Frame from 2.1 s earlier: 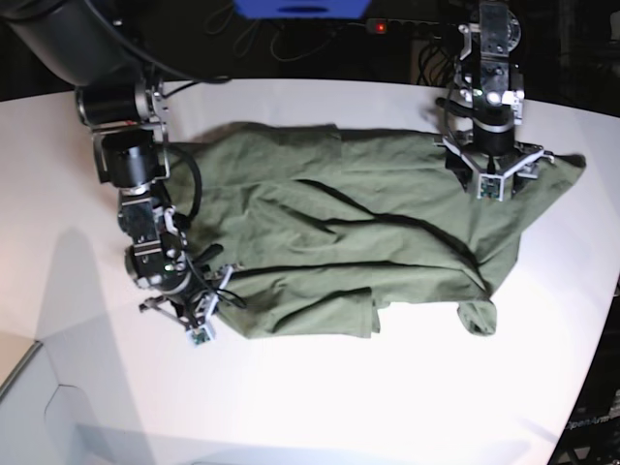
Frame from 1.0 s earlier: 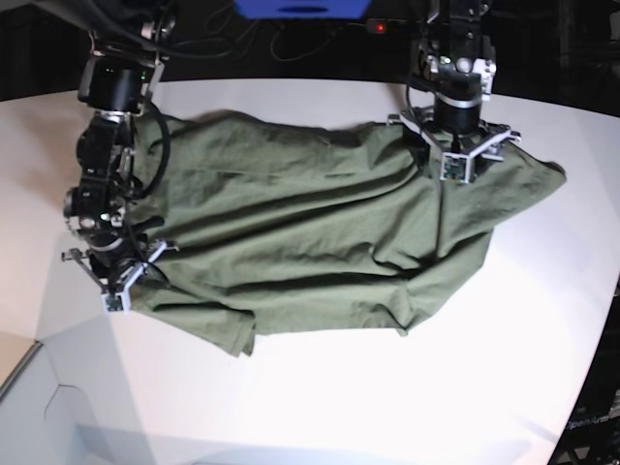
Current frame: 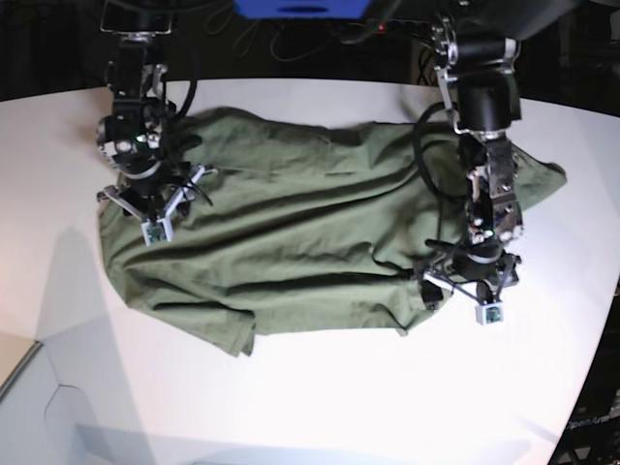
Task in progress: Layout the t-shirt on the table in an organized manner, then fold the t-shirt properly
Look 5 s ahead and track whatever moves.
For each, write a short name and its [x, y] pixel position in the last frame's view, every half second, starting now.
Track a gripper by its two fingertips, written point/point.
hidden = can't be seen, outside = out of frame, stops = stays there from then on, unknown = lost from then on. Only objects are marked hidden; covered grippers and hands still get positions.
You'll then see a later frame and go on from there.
green t-shirt: [308, 225] [308, 225] [308, 224] [311, 222] [319, 217] [322, 214] stops
robot's left gripper: [473, 301]/[429, 309] [473, 307]/[434, 321] [435, 303]/[392, 304] [417, 300]/[414, 300] [499, 374]/[496, 374] [549, 354]/[501, 367] [592, 250]/[537, 260] [606, 141]/[557, 149] [571, 181]/[522, 186] [582, 182]/[533, 185] [575, 173]/[528, 179]
robot's right gripper: [183, 212]/[161, 216] [183, 208]/[161, 212] [183, 208]/[161, 212] [183, 208]/[161, 213] [189, 209]/[168, 213] [186, 209]/[164, 213] [174, 182]/[150, 187] [172, 194]/[145, 200] [171, 175]/[144, 181] [153, 173]/[126, 177] [142, 162]/[111, 165]

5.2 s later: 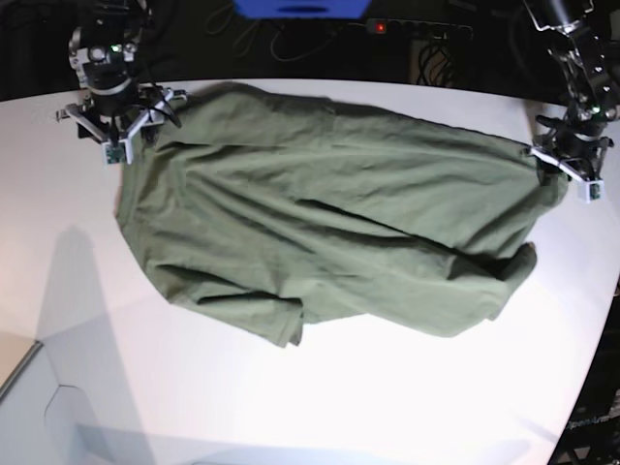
green t-shirt: [325, 210] [325, 209] [325, 208] [326, 211] [330, 232] [319, 301] [299, 414] [291, 401] [292, 353] [298, 329] [305, 304]
robot's left gripper: [557, 180]/[541, 183] [550, 187]/[548, 187] [543, 191]/[541, 191] [543, 190]/[541, 190] [553, 230]/[551, 230] [548, 387]/[546, 387] outside outside [516, 306]/[514, 306] [511, 230]/[506, 229] [591, 235]/[553, 244]
robot's right gripper: [146, 145]/[115, 149] [177, 125]/[146, 134] [196, 110]/[165, 119] [190, 120]/[178, 124] [162, 197]/[159, 198] [113, 370]/[111, 370] outside outside [114, 296]/[112, 296] [137, 232]/[131, 232] [106, 221]/[76, 219]

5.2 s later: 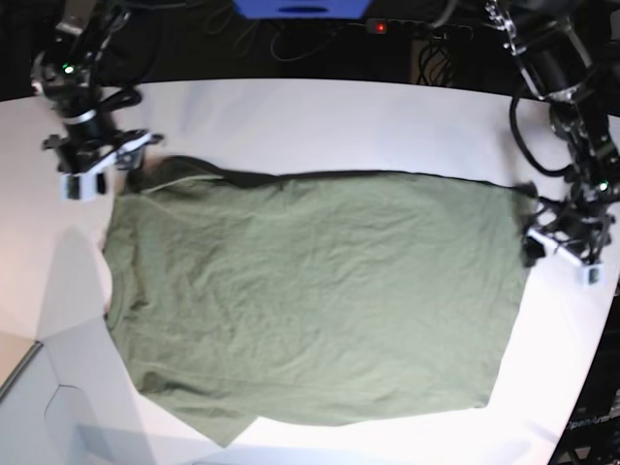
robot's left gripper: [566, 257]/[527, 263] [520, 270]/[481, 272] [508, 271]/[470, 275] [508, 271]/[470, 275] [509, 271]/[471, 274] [509, 271]/[472, 274] [510, 271]/[472, 274] [510, 271]/[472, 274] [510, 271]/[472, 274] [509, 271]/[472, 274] [516, 269]/[478, 272]
robot's right gripper: [137, 195]/[107, 194] [185, 201]/[156, 202] [174, 172]/[145, 175] [189, 177]/[160, 182] [165, 191]/[164, 192] [96, 223]/[94, 223] [167, 181]/[152, 185] [209, 157]/[188, 171] [218, 146]/[198, 160] [203, 174]/[202, 175] [165, 163]/[164, 164]

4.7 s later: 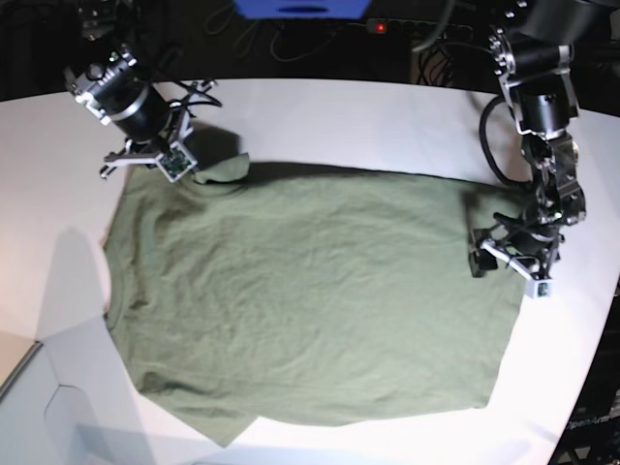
green t-shirt: [306, 292] [305, 288] [304, 286] [303, 285] [303, 285] [303, 285] [303, 285] [303, 285] [303, 284] [301, 273] [300, 264]
robot's left gripper: [512, 271]/[474, 274] [516, 269]/[479, 272] [527, 267]/[490, 270] [580, 278]/[540, 284] [551, 212]/[513, 217] [565, 213]/[529, 220] [570, 230]/[532, 235] [525, 231]/[486, 232] [532, 235]/[513, 238] [542, 233]/[523, 236] [542, 235]/[520, 235]
robot's right gripper: [197, 170]/[196, 171] [156, 145]/[155, 146] [129, 119]/[128, 120] [109, 142]/[109, 143] [141, 151]/[132, 157] [207, 154]/[197, 161] [223, 121]/[220, 124] [221, 118]/[218, 120] [200, 109]/[197, 111] [158, 87]/[156, 90] [168, 144]/[165, 146]

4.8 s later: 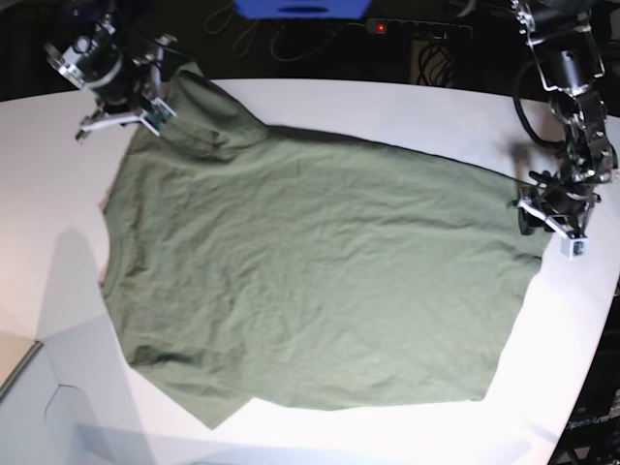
green t-shirt: [300, 264] [300, 264] [295, 271] [295, 269] [294, 267] [294, 266] [292, 260] [289, 247] [291, 242] stops
robot's left gripper: [542, 233]/[522, 234] [543, 252]/[521, 253] [523, 243]/[504, 246] [567, 298]/[545, 304] [510, 372]/[467, 382] [497, 314]/[455, 322] [519, 263]/[474, 262] [533, 232]/[481, 217] [558, 287]/[511, 295] [522, 298]/[482, 315] [493, 303]/[478, 307]
robot's right gripper: [158, 121]/[155, 124] [172, 181]/[169, 184] [137, 216]/[134, 217] [145, 221]/[142, 222] [131, 198]/[128, 199] [147, 222]/[144, 224] stops

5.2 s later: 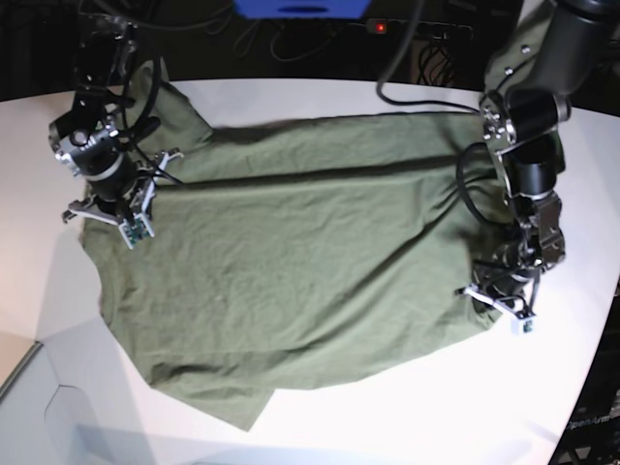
green t-shirt: [291, 242] [294, 248] [280, 247] [271, 247] stops
robot's left gripper: [479, 310]/[476, 311] [398, 348]/[395, 346] [349, 282]/[343, 271] [372, 299]/[350, 280] [342, 276]/[318, 265] [369, 258]/[345, 255] [355, 264]/[331, 262] [345, 265]/[322, 264] [322, 269]/[309, 269] [338, 292]/[337, 292] [454, 401]/[453, 401]
robot's right gripper: [146, 222]/[143, 224] [150, 215]/[147, 216] [149, 213]/[146, 215] [150, 212]/[146, 214] [150, 213]/[146, 215] [150, 213]/[147, 215] [156, 213]/[153, 215] [156, 213]/[153, 215] [156, 213]/[152, 214] [159, 207]/[156, 208] [148, 209]/[145, 211]

